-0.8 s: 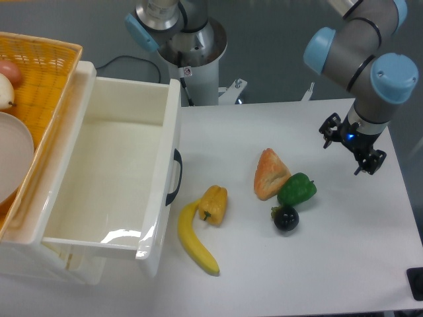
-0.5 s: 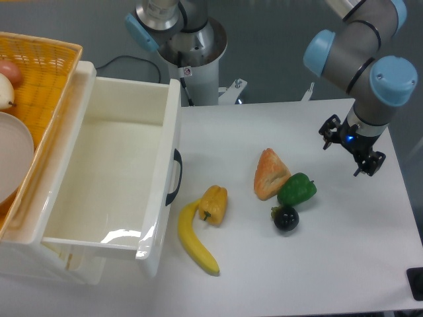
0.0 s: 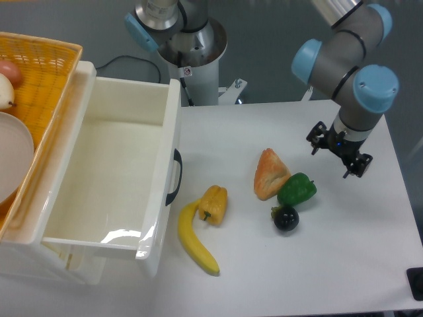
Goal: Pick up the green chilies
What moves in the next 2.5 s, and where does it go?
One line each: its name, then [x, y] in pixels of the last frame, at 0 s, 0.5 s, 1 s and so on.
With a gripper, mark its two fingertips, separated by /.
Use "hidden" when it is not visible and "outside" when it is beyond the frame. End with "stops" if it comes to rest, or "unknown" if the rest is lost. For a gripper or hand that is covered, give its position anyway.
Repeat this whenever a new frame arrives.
black robot gripper: [313, 154]/[344, 177] [305, 161]/[336, 184] [298, 168]/[328, 191] [292, 174]/[321, 197] [290, 177]/[316, 198] [288, 180]/[312, 200]

